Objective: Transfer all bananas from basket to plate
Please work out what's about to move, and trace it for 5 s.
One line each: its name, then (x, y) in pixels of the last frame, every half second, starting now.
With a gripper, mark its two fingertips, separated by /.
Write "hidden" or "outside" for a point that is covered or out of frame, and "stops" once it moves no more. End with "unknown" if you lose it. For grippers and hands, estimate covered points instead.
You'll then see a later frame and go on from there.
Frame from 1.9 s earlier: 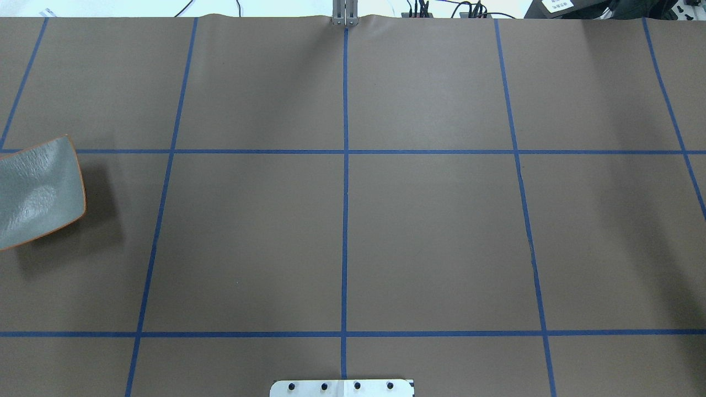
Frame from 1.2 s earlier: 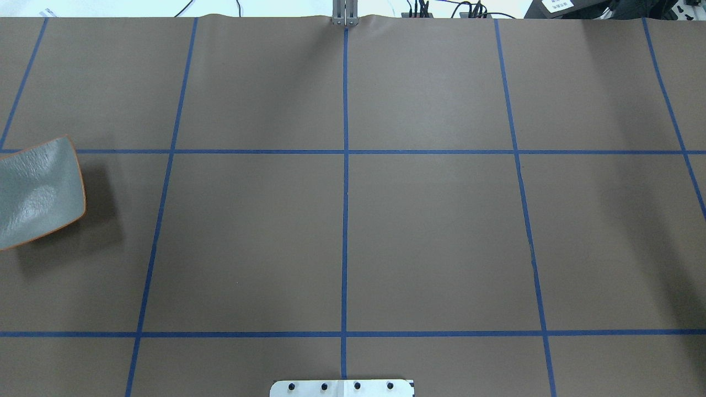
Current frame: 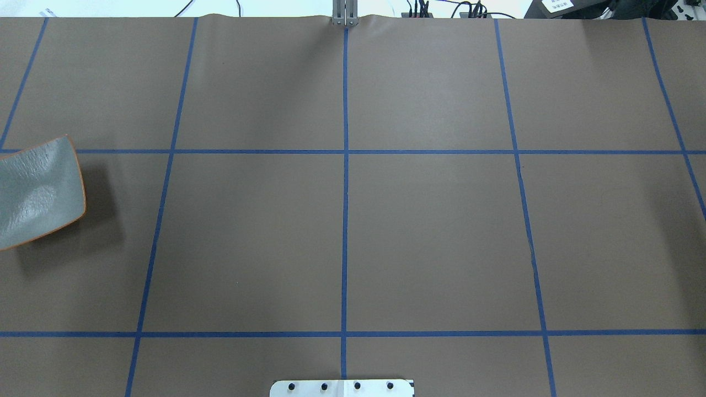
yellow banana: hidden hidden hidden hidden hidden hidden hidden hidden hidden (642, 84) (563, 101)
robot's left gripper: outside outside outside outside outside outside outside outside outside/(23, 96) (91, 85)/(132, 73) (195, 85)/(235, 68)
robot's right gripper: outside outside outside outside outside outside outside outside outside (653, 106)/(667, 112) (474, 126)/(490, 133)

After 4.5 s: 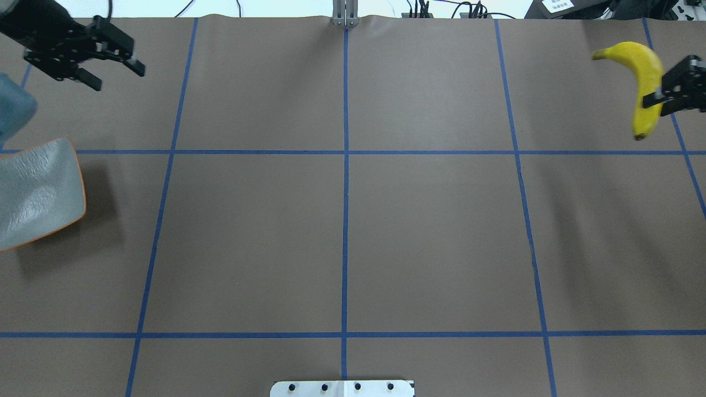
yellow banana: (642, 84) (557, 103) (473, 122) (388, 141) (386, 143) (385, 145) (385, 146) (344, 148) (225, 147) (94, 146) (9, 147)
robot's left gripper: (100, 85)/(141, 73) (201, 86)/(240, 68) (270, 101)/(312, 83) (339, 119)/(382, 99) (362, 126)/(405, 105) (376, 133)/(408, 117) (385, 132)/(404, 122) (353, 136)/(372, 127) (206, 124)/(222, 118) (69, 136)/(87, 135) (10, 150)/(31, 153)
robot's right gripper: (639, 105)/(654, 112) (465, 129)/(481, 136) (393, 158)/(410, 164) (381, 162)/(399, 167) (380, 161)/(397, 167) (378, 159)/(395, 166) (379, 158)/(397, 164) (432, 142)/(470, 160) (499, 136)/(534, 153) (511, 134)/(546, 151) (513, 133)/(547, 150)

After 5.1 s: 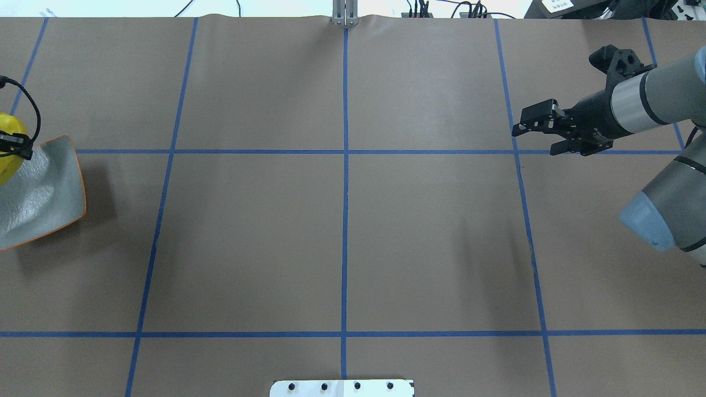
yellow banana: (7, 148) (13, 164) (20, 181) (25, 189) stops
robot's left gripper: (9, 151)/(29, 154) (16, 171)/(36, 174) (18, 178)/(44, 183) (16, 168)/(59, 175) (28, 160)/(70, 163) (30, 159)/(73, 161) stops
robot's right gripper: (512, 133)/(547, 150) (513, 134)/(547, 151) (514, 135)/(549, 152) (565, 137)/(601, 150) (678, 150)/outside outside outside outside outside outside outside

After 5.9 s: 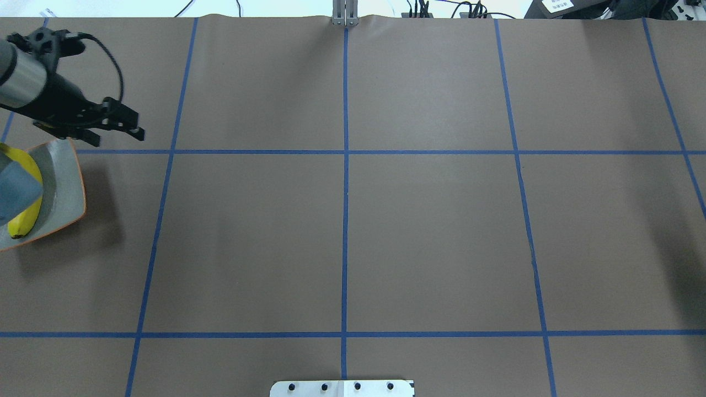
yellow banana: hidden (612, 151) (505, 148) (457, 157) (410, 165) (393, 164) (386, 165) (383, 167) (380, 166) (335, 147) (290, 128)
robot's left gripper: (98, 141)/(139, 137) (208, 150)/(249, 145) (263, 165)/(302, 164) (311, 187)/(350, 191) (349, 186)/(390, 189) (357, 189)/(399, 190) (360, 190)/(402, 190) (364, 192)/(402, 193) (371, 197)/(402, 197) (380, 201)/(398, 199) (343, 183)/(361, 178)
robot's right gripper: outside (593, 135)/(607, 135) (461, 141)/(476, 141) (419, 146)/(435, 146) (395, 151)/(411, 152) (388, 149)/(405, 151) (383, 150)/(399, 152) (379, 151)/(395, 154) (378, 150)/(394, 154) (379, 148)/(397, 152) (404, 136)/(435, 146)

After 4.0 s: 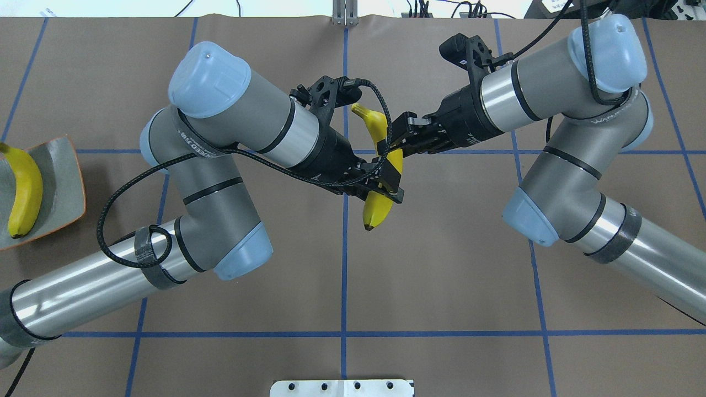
yellow banana: (382, 167) (337, 147) (292, 128) (221, 129) (128, 148) (58, 162) (43, 168) (39, 176) (40, 182) stops
robot's left gripper: (371, 197)/(403, 197) (380, 201)/(398, 199) (346, 185)/(364, 179) (206, 158)/(221, 149) (110, 180)/(126, 174) (55, 190)/(74, 188) (37, 197)/(57, 197) (34, 202)/(54, 201) (22, 202)/(59, 200) (21, 189)/(68, 187) (44, 171)/(89, 170)
robot's right gripper: (378, 150)/(394, 154) (378, 149)/(396, 152) (402, 136)/(433, 147) (454, 126)/(483, 139) (467, 122)/(496, 136) (470, 124)/(499, 138) (467, 128)/(496, 142) (464, 130)/(494, 143) (464, 130)/(494, 143) (488, 127)/(518, 141) (611, 128)/(646, 135)

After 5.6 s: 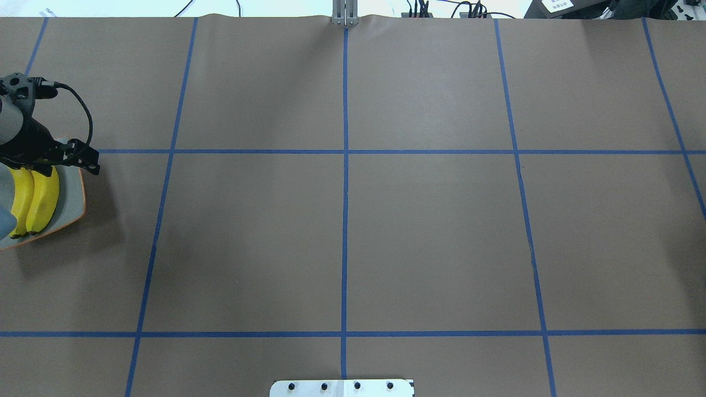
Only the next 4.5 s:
yellow banana: hidden hidden hidden hidden hidden hidden hidden hidden (643, 86) (543, 100)
robot's left gripper: (53, 172)/(97, 171) (59, 175)/(103, 175) (61, 176)/(105, 176) (61, 176)/(105, 176) (61, 176)/(105, 176) (61, 175)/(105, 175) (63, 175)/(106, 175) (87, 158)/(130, 156) (146, 144)/(188, 138) (196, 147)/(238, 137)
robot's right gripper: outside outside outside outside outside outside outside outside (668, 123)/(679, 122) (525, 130)/(537, 131)

